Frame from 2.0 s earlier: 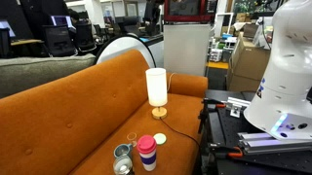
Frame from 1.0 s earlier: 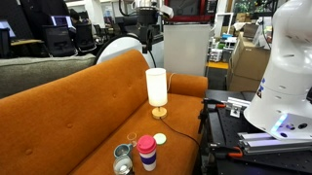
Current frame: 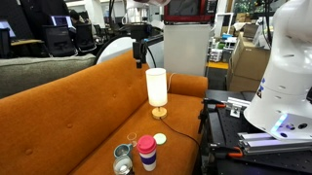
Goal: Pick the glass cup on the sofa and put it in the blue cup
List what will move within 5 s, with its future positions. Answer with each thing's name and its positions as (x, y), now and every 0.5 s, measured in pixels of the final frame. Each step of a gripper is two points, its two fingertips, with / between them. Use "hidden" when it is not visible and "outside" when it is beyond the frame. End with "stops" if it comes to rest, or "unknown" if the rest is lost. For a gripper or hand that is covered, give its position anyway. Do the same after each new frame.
gripper: (143, 63)/(140, 67) (134, 87)/(129, 94) (131, 97)/(126, 103) (131, 101)/(125, 108) (133, 119)/(126, 126) (133, 120)/(125, 127) (135, 123)/(127, 131) (135, 128)/(127, 135) (135, 128)/(128, 136) (137, 130)/(129, 138) (137, 131)/(129, 140)

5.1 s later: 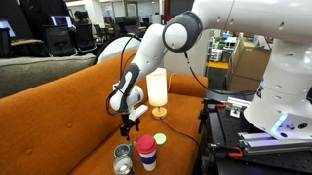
small clear glass cup: (132, 140) (132, 139) (133, 139) (128, 135) (122, 132) (117, 129) (119, 135) (121, 140) (122, 145) (121, 147) (121, 150)
gripper: (137, 131)/(129, 140) (137, 132)/(129, 141) (136, 135)/(131, 140) (132, 129)/(127, 134) (125, 119)/(120, 124) (120, 124)/(116, 130) (121, 133)/(118, 140) (122, 137)/(120, 145) (124, 140)/(121, 148) (123, 140)/(120, 149) (122, 137)/(118, 149)

